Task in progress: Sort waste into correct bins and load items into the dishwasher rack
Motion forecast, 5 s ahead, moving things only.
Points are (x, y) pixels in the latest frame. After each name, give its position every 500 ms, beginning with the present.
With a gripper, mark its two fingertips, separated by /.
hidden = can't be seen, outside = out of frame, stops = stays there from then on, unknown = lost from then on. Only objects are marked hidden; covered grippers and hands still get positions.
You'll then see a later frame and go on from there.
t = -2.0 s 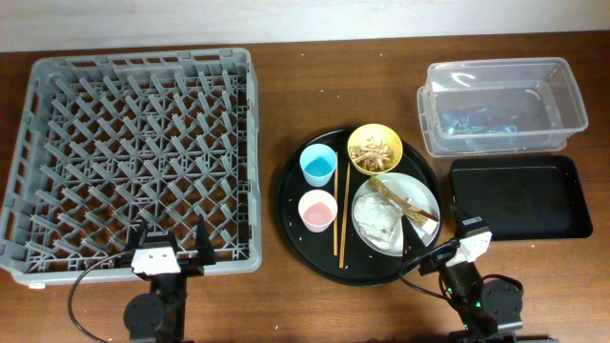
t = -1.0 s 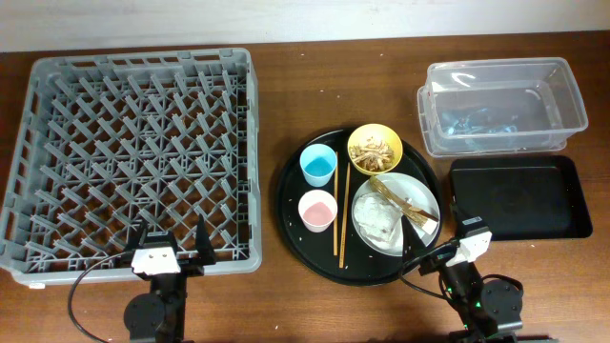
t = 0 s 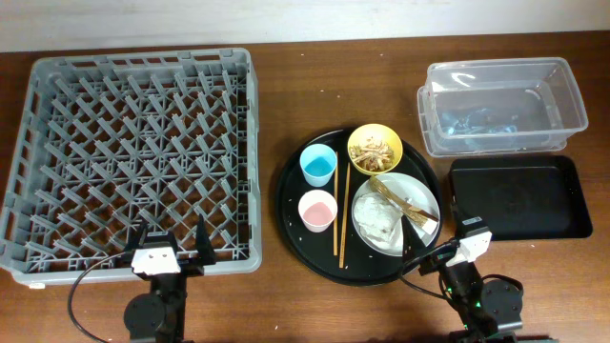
gold wrapper: (403, 205) (403, 205) (403, 205) (403, 205) (403, 205) (403, 205) (403, 205) (411, 210) (437, 224) (449, 232) (447, 230)
crumpled white napkin: (383, 220) (383, 220) (383, 220) (383, 220) (383, 220) (383, 220) (385, 221) (389, 224) (397, 229) stops
robot's left gripper: (147, 222)/(199, 216) (147, 221)/(199, 216) (141, 207)/(197, 206) (125, 167)/(185, 165) (133, 133)/(189, 129) (145, 138)/(197, 134) stops
robot's right gripper: (404, 217)/(449, 204) (404, 217)/(449, 204) (410, 212)/(458, 195) (412, 192)/(463, 174) (402, 187)/(446, 178) (392, 195)/(414, 188) (390, 212)/(410, 204) (401, 212)/(404, 211) (410, 189)/(414, 188) (412, 205)/(430, 203) (425, 202)/(441, 200)

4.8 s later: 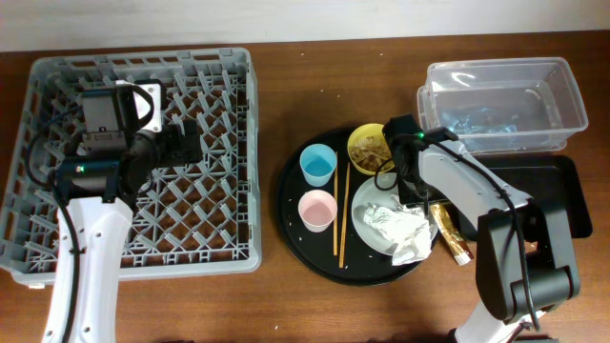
gold wrapper: (449, 232) (445, 227) (467, 164) (475, 103) (457, 91) (458, 82) stops
crumpled white napkin: (399, 231) (399, 231) (399, 231) (399, 231) (399, 231) (399, 231) (399, 231) (399, 231) (400, 233) (396, 212) (394, 224)
robot's right gripper: (423, 201)/(443, 199) (434, 204)/(434, 204) (454, 110)/(454, 110) (490, 46)/(490, 46) (477, 69)/(502, 77) (415, 141)/(450, 148) (394, 178)/(428, 182) (368, 220)/(390, 218) (382, 222)/(382, 222) (413, 189)/(414, 189) (403, 200)/(420, 200)

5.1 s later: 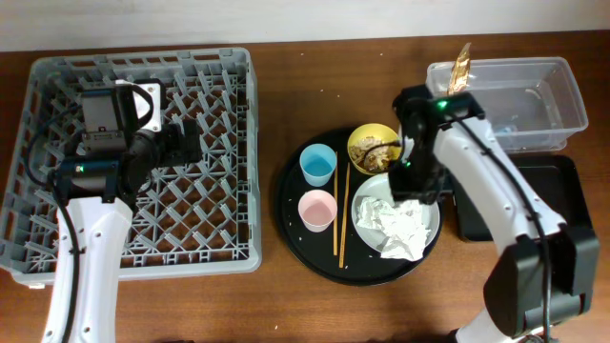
crumpled white napkin: (394, 227) (401, 234) (484, 93) (479, 101) (474, 108) (469, 115) (469, 115) hidden hidden hidden (469, 115)
yellow bowl: (375, 150) (375, 150) (375, 150) (375, 150) (375, 150) (375, 150) (381, 151) (420, 152) (460, 159) (484, 171) (509, 183)
food scraps: (372, 154) (372, 154) (372, 154) (372, 154) (372, 154) (372, 154) (379, 156) (421, 159) (463, 168) (489, 182) (515, 196)
robot's right gripper: (398, 203)/(418, 202) (397, 228)/(397, 228) (494, 82)/(494, 82) (476, 73)/(522, 94) (384, 132)/(419, 140) (351, 128)/(379, 131) (354, 147)/(354, 147) (381, 135)/(381, 135) (444, 180)/(444, 180) (485, 178)/(485, 178) (490, 176)/(490, 176)

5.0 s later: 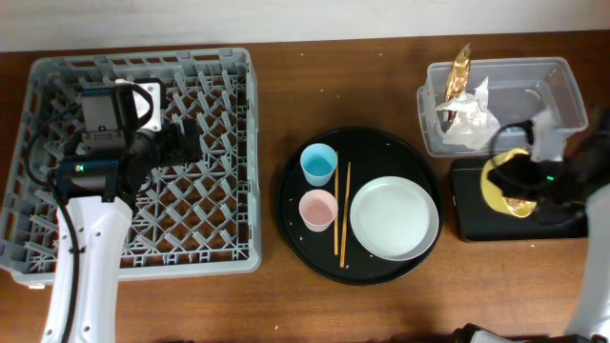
yellow bowl: (509, 183) (504, 177) (514, 168) (523, 163) (496, 171) (449, 187) (414, 198) (397, 202) (391, 204) stops
food scraps: (515, 196) (507, 207) stops
blue cup: (318, 165) (318, 165) (318, 165) (318, 165) (318, 165) (318, 165) (318, 165) (318, 165) (318, 165) (314, 115) (274, 99)
robot's left gripper: (144, 137)/(196, 133) (144, 137)/(196, 133) (144, 137)/(196, 133) (144, 137)/(196, 133) (144, 137)/(196, 133) (144, 137)/(196, 133) (144, 137)/(196, 133) (147, 136)/(198, 132) (235, 116)/(275, 120) (221, 111)/(255, 110) (279, 107)/(277, 116)
robot's right gripper: (490, 176)/(490, 176) (502, 175)/(502, 175) (525, 162)/(525, 162) (527, 160)/(527, 160) (525, 162)/(525, 162) (476, 164)/(476, 164) (373, 206)/(373, 206) (334, 140)/(373, 142) (333, 151)/(352, 150) (342, 130)/(342, 130) (281, 91)/(281, 91)

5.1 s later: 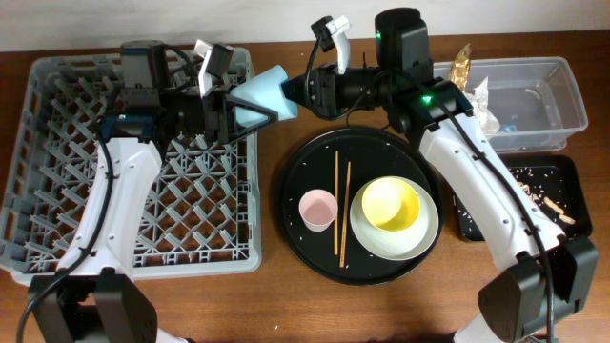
blue cup: (264, 97) (241, 88) (230, 161) hidden (225, 216) stops
pink cup: (317, 211) (317, 211) (317, 211) (317, 211) (317, 211) (315, 203) (279, 96) (266, 94) (246, 101) (236, 93) (224, 128)
robot's left gripper: (279, 106)/(277, 116) (261, 95)/(260, 104) (196, 170)/(222, 164) (204, 210)/(237, 214) (192, 121)/(241, 124) (202, 126)/(249, 128) (255, 98)/(252, 96) (267, 99)/(263, 100) (263, 98)/(260, 99) (241, 92)/(238, 91) (193, 138)/(224, 142)
robot's right gripper: (281, 90)/(281, 90) (289, 99)/(304, 95) (359, 118)/(387, 124) (363, 124)/(392, 129) (327, 199)/(346, 196) (332, 202)/(332, 202) (291, 88)/(291, 88) (268, 103)/(268, 103) (264, 87)/(264, 87) (266, 92)/(280, 85) (344, 137)/(370, 144)

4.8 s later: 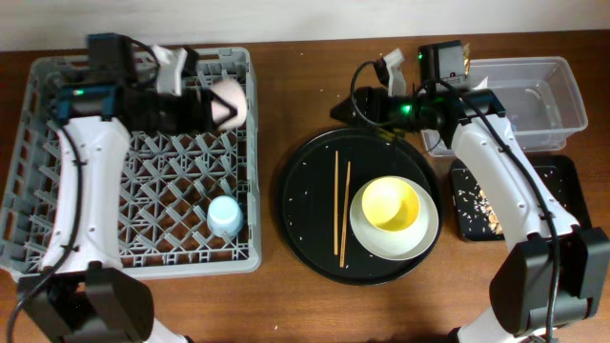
yellow bowl: (391, 204) (391, 204) (393, 206) (390, 208) (388, 209) (388, 209) hidden (195, 70) (206, 75) (215, 90) (221, 98)
pink cup: (225, 104) (222, 164) stops
robot's left gripper: (212, 115)/(234, 112) (198, 153)/(242, 161) (339, 144)/(372, 169) (375, 193)/(377, 194) (363, 173)/(381, 189) (368, 199)/(368, 199) (139, 44)/(139, 44) (180, 71)/(180, 71) (203, 86)/(203, 87) (273, 86)/(308, 101) (355, 192)/(372, 204)
robot's right gripper: (333, 115)/(353, 124) (347, 139)/(374, 146) (501, 151)/(538, 181) (499, 155)/(537, 185) (499, 155)/(538, 185) (499, 155)/(538, 184) (501, 152)/(543, 181) (496, 154)/(538, 182) (495, 153)/(538, 181) (479, 161)/(520, 187) (472, 163)/(513, 187)

